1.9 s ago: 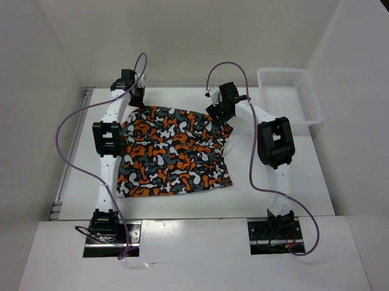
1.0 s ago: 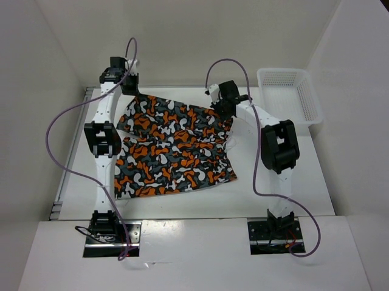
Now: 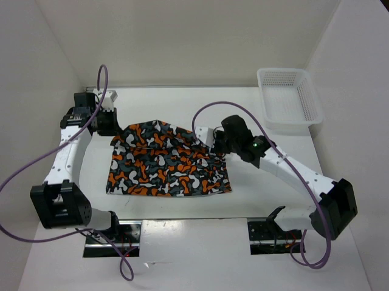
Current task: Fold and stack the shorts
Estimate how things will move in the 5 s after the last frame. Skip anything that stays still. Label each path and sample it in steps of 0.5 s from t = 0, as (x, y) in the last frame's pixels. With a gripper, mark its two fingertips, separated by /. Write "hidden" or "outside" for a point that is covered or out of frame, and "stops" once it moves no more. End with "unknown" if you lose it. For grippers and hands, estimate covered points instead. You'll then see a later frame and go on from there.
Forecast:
camouflage shorts: (167, 162) (166, 171) (166, 172) (166, 172) (166, 172) (166, 172) (165, 172) (162, 169) (155, 162) (156, 165) (157, 170)
robot's left gripper: (122, 132)/(122, 132) (121, 156)/(121, 156) (117, 176)/(125, 176) (115, 160)/(128, 159) (118, 171)/(130, 170) (124, 176)/(127, 176) (122, 172)/(122, 172) (115, 153)/(115, 153) (108, 94)/(108, 94) (104, 146)/(104, 146) (103, 180)/(103, 180)
robot's right gripper: (215, 142)/(215, 142) (217, 169)/(217, 169) (217, 195)/(213, 180) (206, 186)/(205, 172) (210, 190)/(210, 176) (214, 193)/(213, 178) (221, 190)/(220, 184) (215, 175)/(215, 175) (209, 153)/(209, 153) (212, 159)/(212, 159) (210, 171)/(210, 171)

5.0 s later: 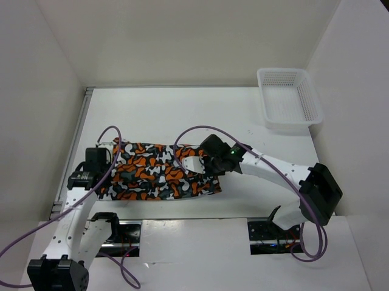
camouflage shorts: (157, 170) (156, 177) (154, 177) (154, 176) (154, 165) (172, 146) (179, 139) (179, 139) (179, 139) (177, 137) (171, 135)
robot's left gripper: (103, 180)/(103, 180) (99, 194)/(104, 194) (95, 164)/(110, 164) (90, 178)/(109, 175) (104, 173)/(105, 173) (124, 137)/(132, 137) (127, 127)/(138, 129) (130, 155)/(141, 158) (136, 156)/(136, 156) (130, 143)/(130, 143) (119, 119)/(119, 119)
robot's right gripper: (210, 171)/(210, 171) (208, 190)/(206, 178) (207, 147)/(216, 142) (206, 167)/(215, 164) (207, 155)/(207, 155) (226, 130)/(234, 129) (219, 122)/(230, 115) (220, 152)/(225, 142) (225, 152)/(227, 145) (223, 143)/(223, 143) (216, 136)/(216, 136)

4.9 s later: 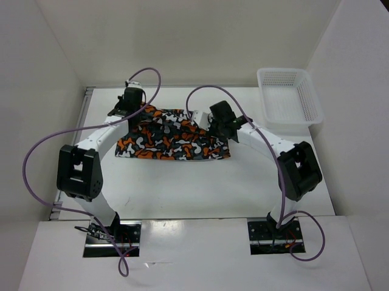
camouflage shorts: (172, 134) (169, 139) (166, 142) (166, 142) (166, 144) (166, 144) (166, 144) (165, 143) (170, 143) (180, 140) (199, 135)
robot's left gripper: (122, 114)/(122, 114) (115, 153)/(115, 153) (108, 129)/(118, 129) (128, 143)/(137, 144) (125, 157)/(131, 159) (124, 156)/(130, 158) (124, 155)/(130, 158) (123, 155)/(129, 157) (118, 136)/(128, 139) (162, 132)/(172, 137) (190, 132)/(199, 137)
robot's right gripper: (219, 132)/(219, 132) (212, 160)/(212, 160) (208, 163)/(210, 152) (210, 152)/(211, 151) (214, 161)/(215, 161) (218, 137)/(229, 135) (213, 152)/(223, 152) (214, 152)/(214, 152) (222, 147)/(222, 147) (231, 140)/(231, 140) (242, 127)/(242, 127)

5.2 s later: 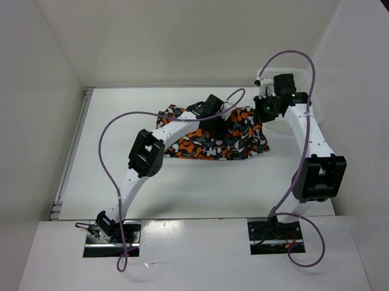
camouflage shorts: (212, 133) (218, 135) (214, 136) (211, 137) (209, 137) (208, 137) (203, 137) (189, 141) (187, 143) stops
robot's left gripper: (215, 132)/(222, 139) (203, 139)/(212, 146) (190, 140)/(199, 147) (155, 140)/(165, 146) (150, 142)/(160, 146) (154, 137)/(166, 141) (154, 144)/(154, 144) (141, 156)/(141, 156) (138, 158)/(138, 158) (138, 159)/(138, 159) (125, 149)/(134, 150)
robot's right gripper: (254, 121)/(254, 121) (262, 144)/(262, 144) (271, 146)/(273, 146) (257, 156)/(269, 154) (256, 158)/(270, 156) (250, 162)/(263, 158) (250, 162)/(263, 158) (232, 158)/(244, 154) (235, 159)/(247, 157) (238, 159)/(238, 159) (237, 155)/(237, 155)

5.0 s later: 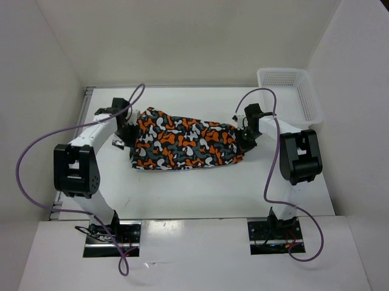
camouflage shorts: (184, 142) (184, 142) (197, 135) (215, 132) (221, 139) (217, 142) (215, 144) (214, 144) (214, 141) stops
robot's left gripper: (125, 149)/(134, 150) (162, 123)/(173, 126) (189, 127)/(198, 131) (221, 133)/(230, 141) (176, 121)/(189, 126) (188, 139)/(194, 141) (190, 141)/(195, 142) (157, 128)/(167, 128) (186, 131)/(195, 134) (179, 145)/(187, 145) (182, 148)/(187, 149)
robot's right gripper: (237, 154)/(237, 154) (237, 146)/(237, 146) (238, 133)/(238, 133) (240, 108)/(240, 108) (233, 126)/(233, 126) (214, 135)/(214, 135) (192, 137)/(195, 127) (208, 133)/(209, 131) (208, 147)/(211, 141) (198, 151)/(202, 143) (203, 156)/(206, 149)

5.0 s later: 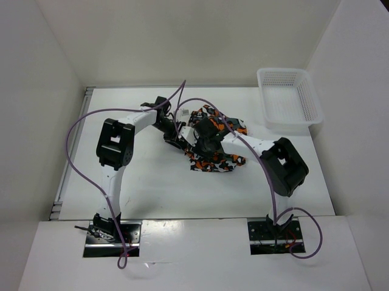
robot's left gripper: (182, 148)/(187, 149) (186, 148)/(186, 148) (185, 150)/(185, 150) (168, 145)/(174, 143) (185, 123)/(196, 128) (187, 133)/(195, 136) (181, 126)/(193, 131) (167, 102)/(182, 108) (109, 117)/(128, 117) (104, 117)/(123, 117) (105, 122)/(124, 122)
robot's right gripper: (203, 156)/(206, 149) (192, 142)/(192, 142) (190, 154)/(190, 154) (182, 153)/(184, 147) (208, 152)/(208, 152) (221, 160)/(221, 160) (220, 158)/(220, 158) (229, 106)/(229, 105) (302, 102)/(307, 102) (304, 119)/(310, 118) (303, 123)/(310, 123)

